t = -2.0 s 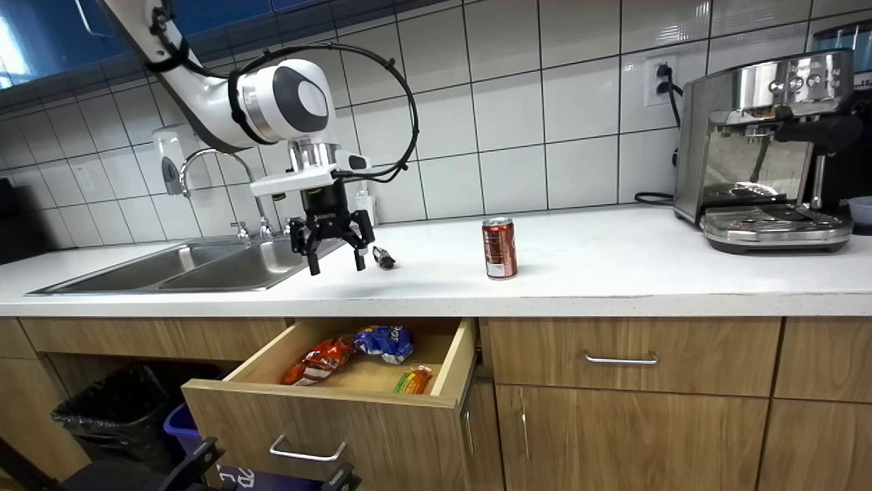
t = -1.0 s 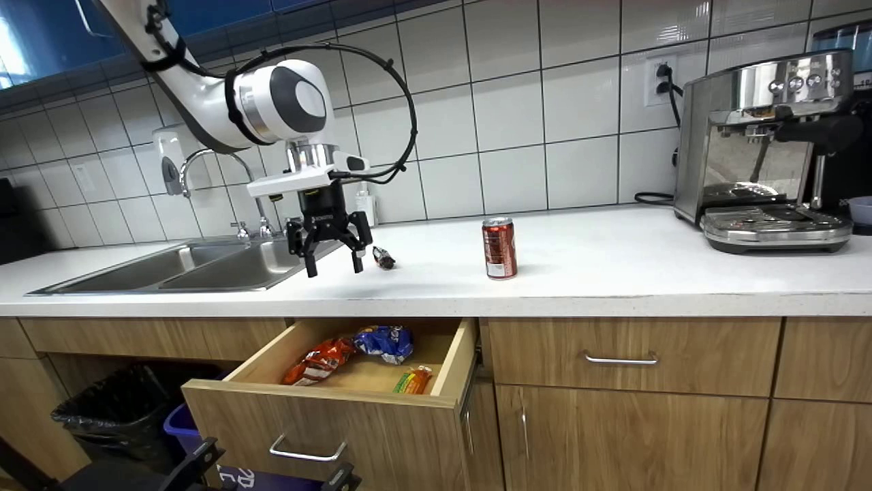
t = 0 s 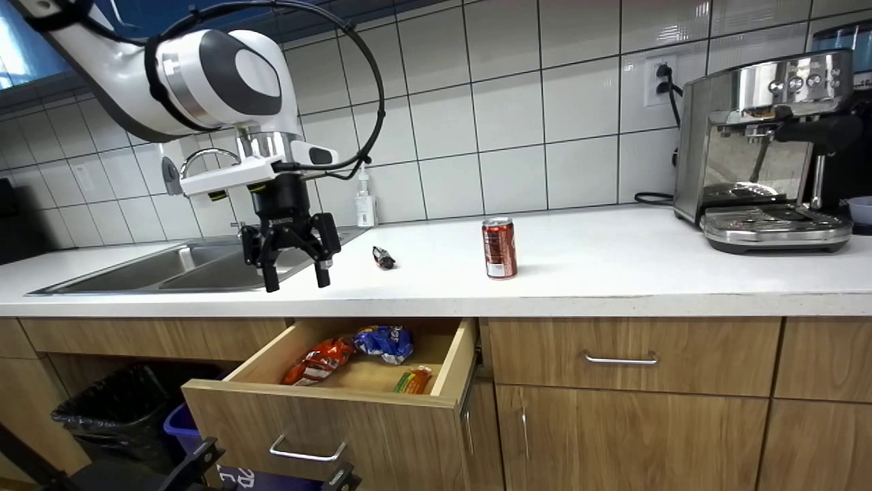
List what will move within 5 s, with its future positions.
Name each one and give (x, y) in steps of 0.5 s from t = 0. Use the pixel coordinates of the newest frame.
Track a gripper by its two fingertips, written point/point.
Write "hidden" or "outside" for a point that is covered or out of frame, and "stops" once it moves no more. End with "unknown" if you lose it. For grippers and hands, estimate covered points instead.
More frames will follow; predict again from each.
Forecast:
gripper: (325, 285)/(275, 291) (313, 312)/(262, 317) (307, 328)/(255, 331) (307, 328)/(255, 332) (306, 330)/(253, 334) (297, 345)/(242, 348) (288, 373)/(231, 375) (284, 398)/(226, 399) (296, 408)/(239, 410) (314, 406)/(261, 406) (322, 405)/(270, 406)

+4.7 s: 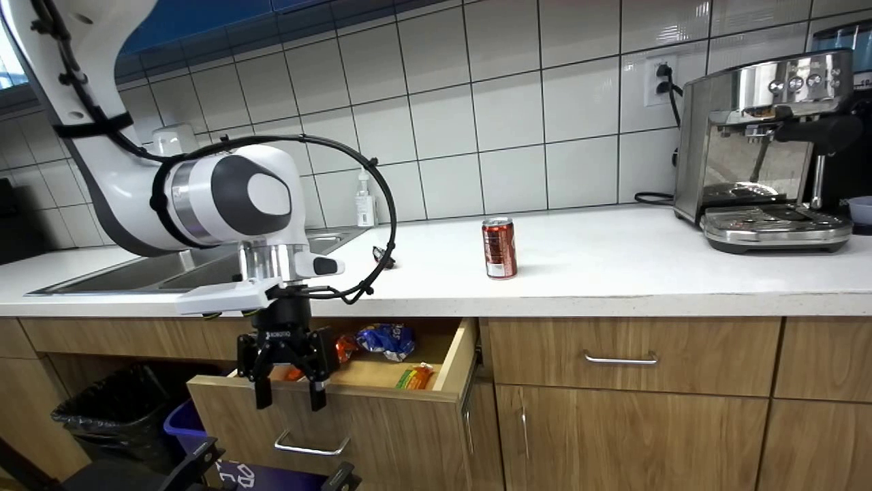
wooden drawer with metal handle: (347, 400) (351, 393) (356, 387) (360, 383) (363, 378) (367, 373) (372, 368) (376, 363) (381, 358) stops
red chip bag: (322, 359) (327, 352) (332, 347) (337, 342) (340, 338) (344, 334) hidden hidden hidden hidden hidden
blue chip bag: (387, 340) (390, 335) (394, 330) (398, 326) (401, 322) (404, 319) hidden hidden hidden hidden hidden
gripper: (317, 407)/(265, 407) (328, 399)/(277, 400) (345, 385)/(296, 387) (352, 381)/(303, 383) (355, 377)/(307, 379) (370, 356)/(324, 360) (382, 342)/(338, 346) (391, 336)/(349, 340) (396, 333)/(355, 337) (396, 334)/(356, 337) (384, 345)/(342, 346)

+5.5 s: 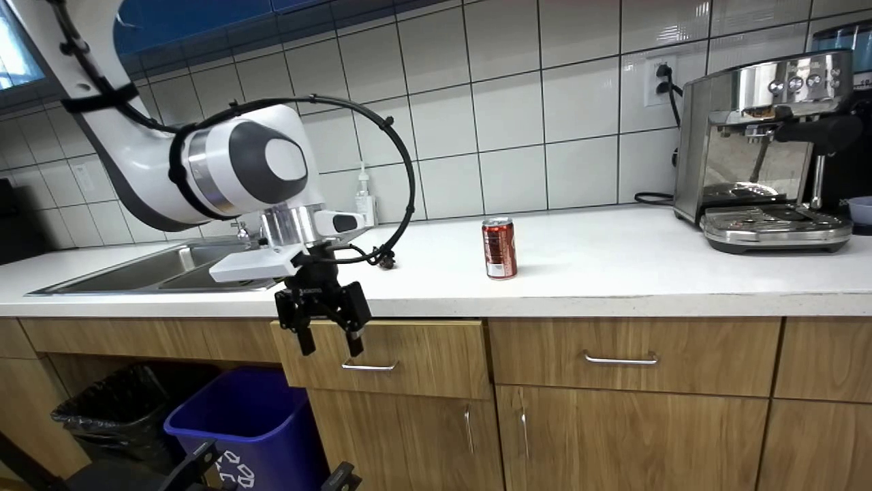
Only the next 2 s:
gripper: (356, 353)/(310, 354) (339, 315)/(292, 319) (331, 280)/(285, 286) stops

